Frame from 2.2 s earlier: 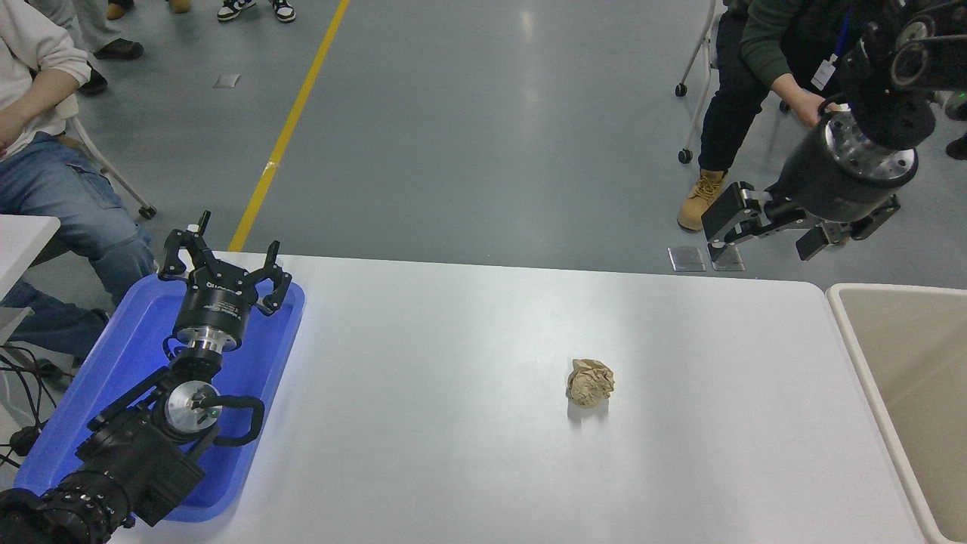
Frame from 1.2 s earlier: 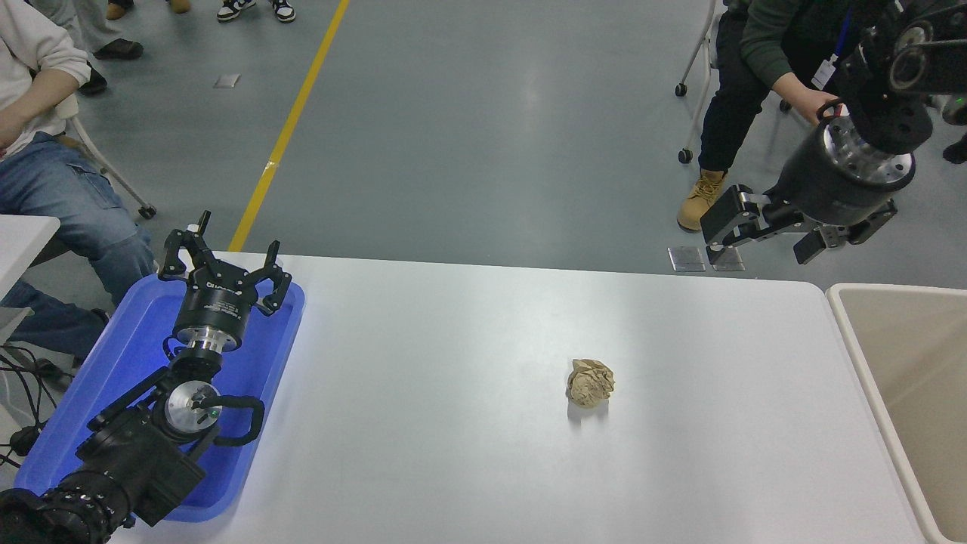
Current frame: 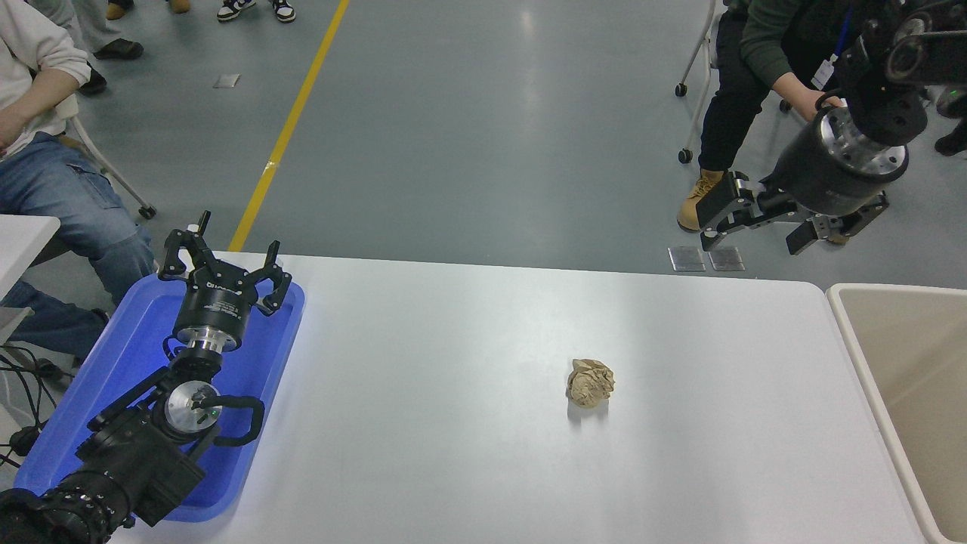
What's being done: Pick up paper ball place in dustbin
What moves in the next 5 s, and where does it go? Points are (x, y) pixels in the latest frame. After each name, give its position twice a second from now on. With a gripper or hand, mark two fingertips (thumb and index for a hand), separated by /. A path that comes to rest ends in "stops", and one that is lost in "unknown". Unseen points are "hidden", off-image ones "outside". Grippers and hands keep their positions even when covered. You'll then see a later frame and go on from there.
crumpled brown paper ball: (591, 382) (591, 382) (591, 382) (591, 382) (591, 382) (591, 382) (591, 382) (591, 382) (591, 382) (587, 373) (599, 330)
robot's right gripper: (710, 241)/(790, 245) (704, 233)/(784, 239) (659, 249)/(735, 251) (600, 274)/(667, 271) (557, 306)/(617, 306) (565, 333)/(621, 338) (573, 359)/(628, 366) (574, 374)/(628, 382) (592, 379)/(607, 382) (596, 378)/(596, 378) (598, 330)/(598, 330)

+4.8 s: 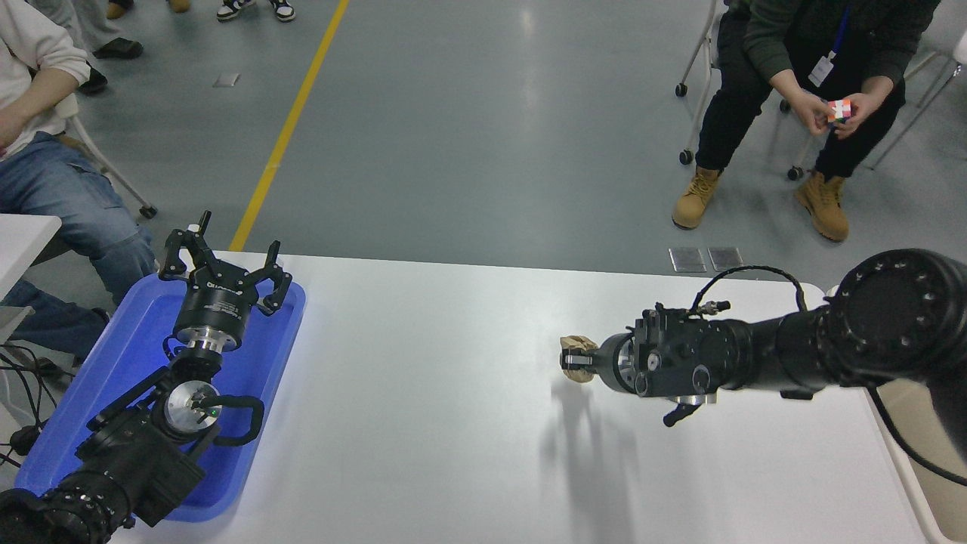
crumpled brown paper ball: (582, 358) (627, 283) (694, 225) (721, 189) (747, 192) (863, 236) hidden hidden hidden hidden hidden
Rubik's cube: (839, 112) (837, 119) hidden hidden hidden (864, 8) (875, 23) hidden hidden hidden hidden
left hand of person in green: (829, 109)/(825, 127) (834, 109)/(825, 128) outside outside outside (851, 9)/(848, 21) (863, 22)/(863, 37) outside outside outside outside
right hand of person in green: (848, 100)/(843, 124) (848, 106)/(848, 128) outside outside outside (876, 3)/(872, 15) (887, 15)/(882, 33) outside outside outside outside
robot's right gripper: (587, 360)/(587, 360) (635, 280)/(635, 280) (699, 227)/(699, 227) (734, 183)/(734, 183) (749, 189)/(749, 189) (860, 232)/(860, 232) outside outside outside outside (959, 410)/outside

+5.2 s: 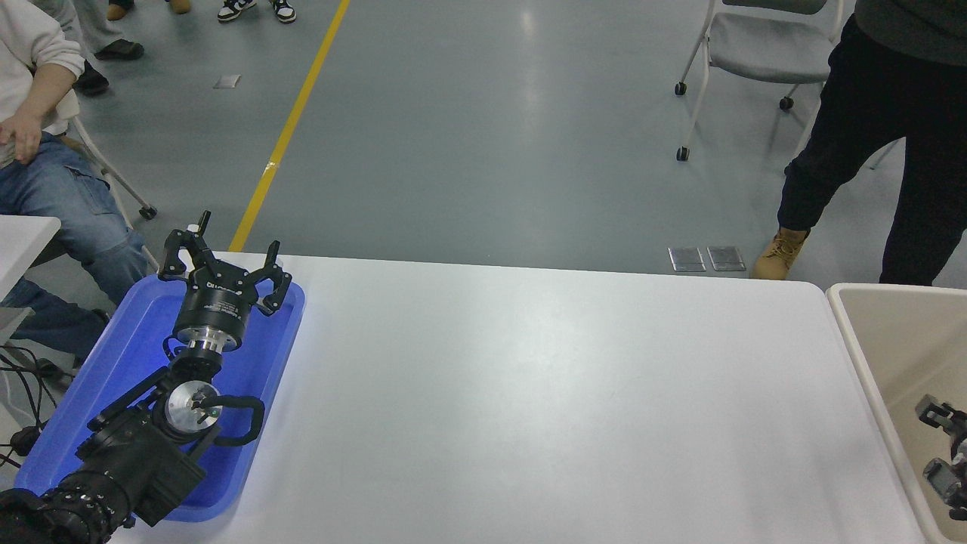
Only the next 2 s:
hand of person in white: (5, 141)/(20, 160) (33, 126)/(53, 135) (38, 133)/(59, 139) (12, 66)/(12, 88) (7, 111)/(7, 130)
robot's right gripper: (953, 410)/outside (919, 332)/(953, 389) (863, 231)/(866, 287) (835, 170)/(797, 222) (843, 175)/(783, 216)

